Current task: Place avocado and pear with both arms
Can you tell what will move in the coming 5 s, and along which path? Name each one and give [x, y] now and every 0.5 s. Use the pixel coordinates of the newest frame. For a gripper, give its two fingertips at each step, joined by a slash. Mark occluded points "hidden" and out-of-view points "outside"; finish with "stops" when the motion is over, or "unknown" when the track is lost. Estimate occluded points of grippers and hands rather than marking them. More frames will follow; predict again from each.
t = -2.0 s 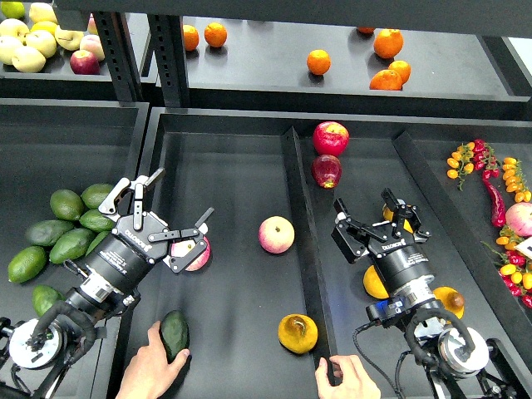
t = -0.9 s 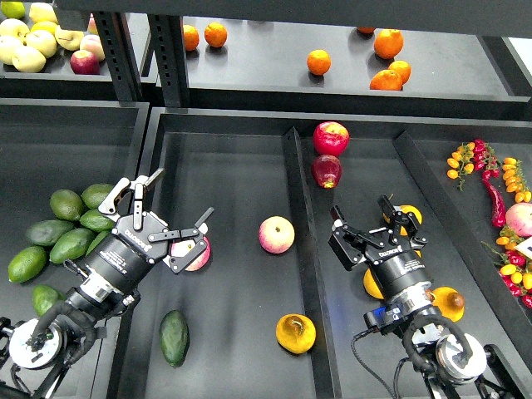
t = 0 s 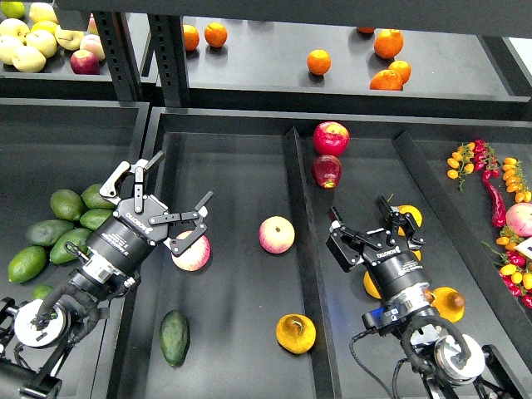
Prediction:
dark green avocado: [174, 337] [174, 337] [174, 337] [174, 337] [174, 337] [174, 337] [174, 337] [174, 337] [174, 337] [175, 340] [189, 320]
robot's left gripper: [171, 157]/[215, 196] [192, 190]/[231, 230] [235, 219]/[237, 271] [203, 236]/[172, 269] [177, 314]/[134, 329] [186, 328]/[143, 339] [188, 330]/[145, 340] [195, 335]/[154, 344] [190, 341]/[157, 348] [185, 345]/[163, 351] [189, 336]/[176, 341]
robot's right gripper: [374, 211]/[332, 220] [370, 212]/[328, 221] [371, 208]/[329, 217] [365, 167]/[323, 177] [366, 157]/[323, 167] [368, 157]/[326, 167] [368, 158]/[326, 167] [368, 163]/[326, 172] [368, 163]/[326, 173] [368, 165]/[326, 174] [368, 169]/[326, 178]

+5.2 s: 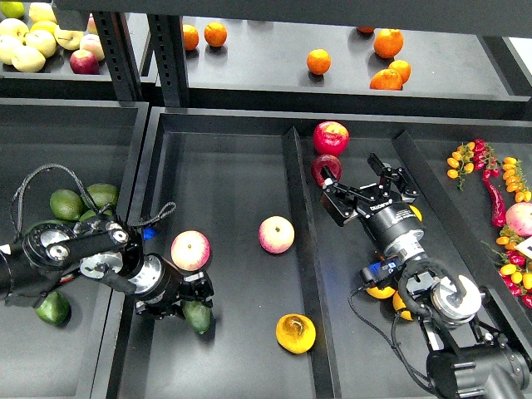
dark green avocado: [194, 312] [138, 241] [57, 225] [69, 246] [74, 259] [72, 268] [68, 277] stops
robot's left gripper: [203, 313]/[190, 318] [155, 240]/[143, 249] [65, 227]/[52, 239] [83, 243]/[67, 260] [85, 258]/[64, 284] [90, 245]/[61, 280] [84, 199]/[60, 237] [121, 139]/[123, 187] [152, 155]/[182, 196] [154, 188]/[194, 219] [129, 201]/[171, 227]
robot's right gripper: [367, 170]/[325, 180] [366, 174]/[324, 184] [364, 176]/[322, 185] [363, 180]/[322, 189] [364, 181]/[323, 191] [363, 183]/[321, 192] [357, 186]/[316, 197] [355, 193]/[314, 204] [358, 186]/[316, 200] [356, 243]/[321, 274] [346, 308]/[321, 352]

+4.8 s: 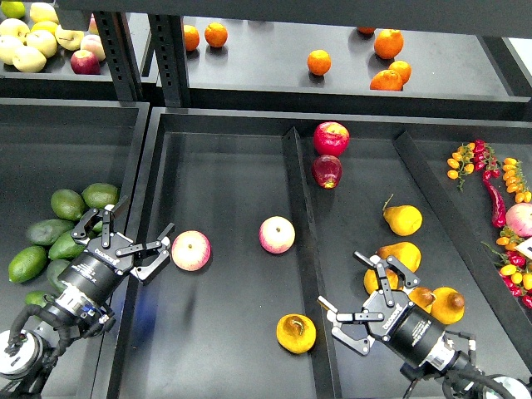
yellow pear: [296, 333] [296, 333] [296, 333] [296, 333] [296, 333] [296, 333] [294, 334] [293, 326] [324, 304] [371, 285] [386, 321]
robot's left gripper: [134, 201]/[176, 229] [126, 210]/[168, 236] [129, 218]/[170, 244] [129, 219]/[170, 245] [129, 219]/[170, 245] [129, 221]/[170, 247] [129, 222]/[169, 248] [128, 223]/[169, 249] [128, 224]/[169, 250] [128, 231]/[169, 257] [128, 237]/[168, 263]
robot's right gripper: [355, 270]/[323, 308] [356, 328]/[338, 374] [340, 317]/[323, 361] [322, 308]/[306, 351] [313, 313]/[299, 353] [302, 323]/[296, 340] [299, 327]/[296, 335] [297, 320]/[296, 323] [316, 261]/[315, 263] [393, 306]/[391, 309] [399, 334]/[397, 337]

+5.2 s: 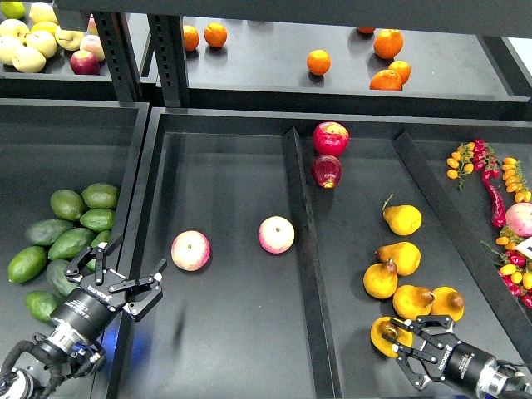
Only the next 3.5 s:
robot's left gripper: [129, 238]/[169, 264] [130, 239]/[171, 265] [130, 243]/[171, 269] [130, 244]/[170, 270] [130, 245]/[170, 271] [135, 249]/[175, 275] [141, 254]/[179, 281] [145, 237]/[185, 266]
robot's right gripper: [402, 339]/[400, 343] [418, 328]/[395, 364] [448, 311]/[425, 351] [473, 221]/[438, 254] [404, 198]/[366, 211] [353, 224]/[316, 240] [348, 210]/[308, 235] [359, 189]/[316, 212]

